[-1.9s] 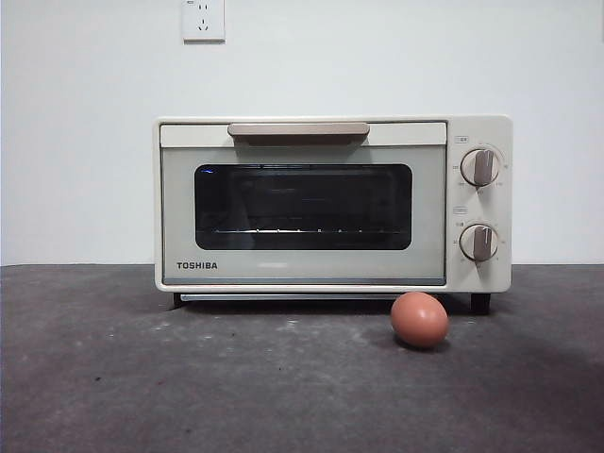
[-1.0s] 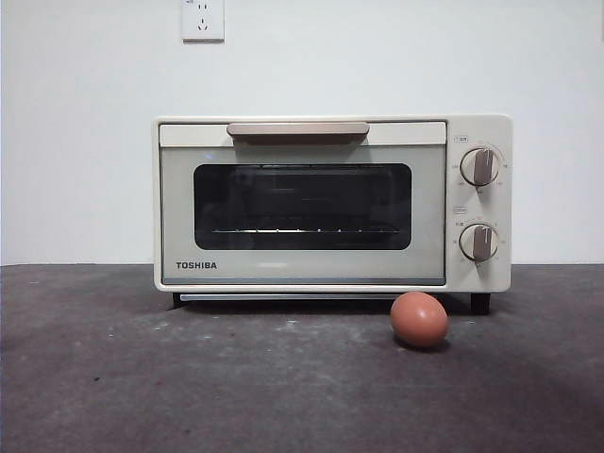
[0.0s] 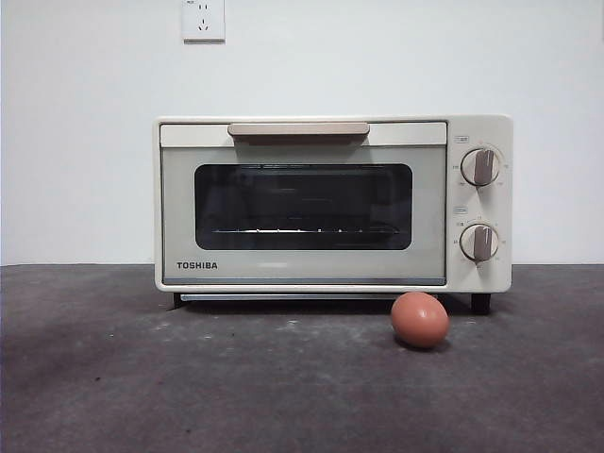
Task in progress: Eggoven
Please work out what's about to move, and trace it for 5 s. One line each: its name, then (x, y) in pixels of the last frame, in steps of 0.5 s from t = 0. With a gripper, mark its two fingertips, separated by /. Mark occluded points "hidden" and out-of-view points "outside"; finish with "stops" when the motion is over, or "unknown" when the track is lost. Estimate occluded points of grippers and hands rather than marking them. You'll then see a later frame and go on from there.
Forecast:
brown egg: (419, 320) (419, 320) (419, 320) (419, 320) (419, 320) (420, 320) (442, 217) (500, 62) (526, 28) (521, 25) (516, 28)
cream oven door with glass window: (303, 203) (303, 203) (303, 203) (303, 203) (303, 203) (303, 203) (303, 203) (303, 203) (303, 203) (302, 205) (300, 252)
left gripper: outside outside outside outside outside (2, 32)/(6, 25) (97, 33)/(101, 25) (224, 75)/(227, 68) (279, 119)/(283, 113) (314, 135)/(319, 129) (331, 127)/(338, 121)
right gripper: outside outside (522, 56)/(547, 71) (422, 204)/(470, 224) (390, 311)/(442, 319) (389, 336)/(444, 336) (407, 231)/(467, 236) (458, 71)/(507, 96) (481, 38)/(530, 67) (478, 33)/(527, 63) (473, 37)/(522, 66)

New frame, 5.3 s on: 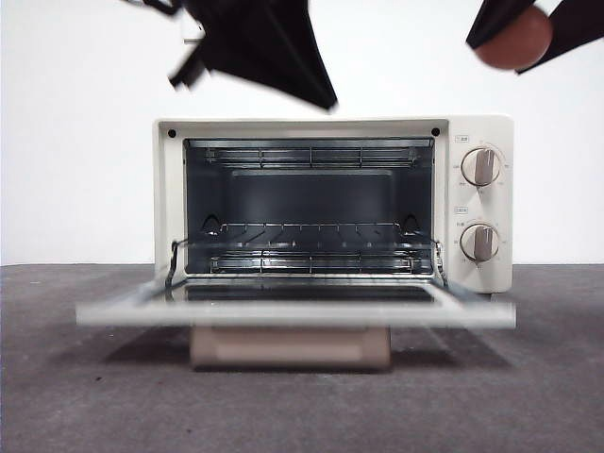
brown egg: (512, 35) (420, 125) (373, 208) (376, 213) (379, 222) (379, 222) (379, 222) (379, 222) (381, 216) (384, 208) (375, 203)
cream oven door with glass window: (297, 307) (297, 305) (297, 305) (297, 305) (297, 305) (297, 305) (297, 305) (297, 305) (300, 287) (305, 260) (306, 205)
left gripper: (329, 109)/(336, 102) (183, 62)/(190, 55) (64, 59)/(73, 48) (59, 57)/(68, 45) (60, 66)/(68, 54) (65, 182)/(72, 174) (87, 287)/(95, 279) (112, 334)/(120, 325) (130, 328)/(136, 319) (145, 301)/(151, 293) (169, 207)/(174, 201)
right gripper: (469, 44)/(518, 73) (386, 130)/(425, 155) (343, 214)/(389, 225) (344, 215)/(394, 225) (347, 207)/(402, 218) (380, 57)/(435, 86) outside outside outside outside outside

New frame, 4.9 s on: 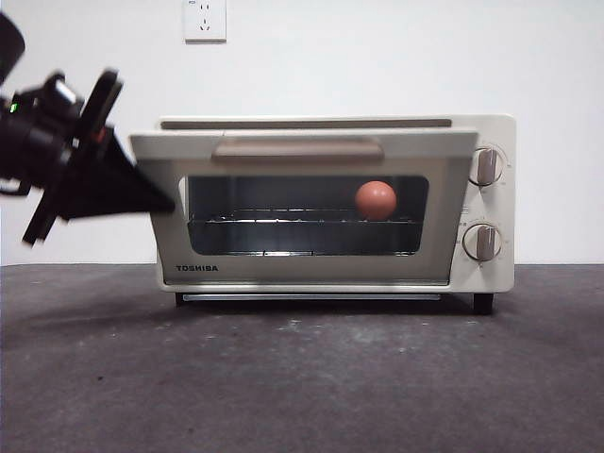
left gripper: (170, 211)/(175, 205) (163, 187)/(166, 181) (128, 128)/(133, 121) (84, 57)/(90, 48) (65, 36)/(72, 25) (56, 28)/(62, 17) (43, 17)/(50, 7) outside outside outside outside
right gripper: outside outside (542, 1)/(549, 9) (466, 33)/(474, 45) (451, 43)/(460, 55) (449, 37)/(457, 49) (447, 31)/(455, 44) stops

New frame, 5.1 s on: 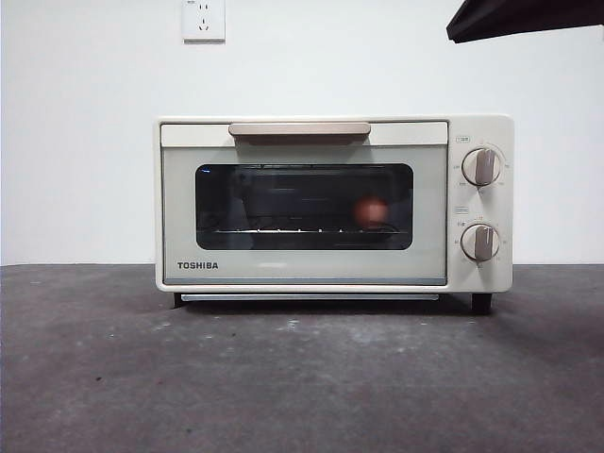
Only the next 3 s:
right gripper: (447, 30)/(455, 42) (447, 30)/(455, 42) (482, 14)/(490, 26) outside outside outside outside

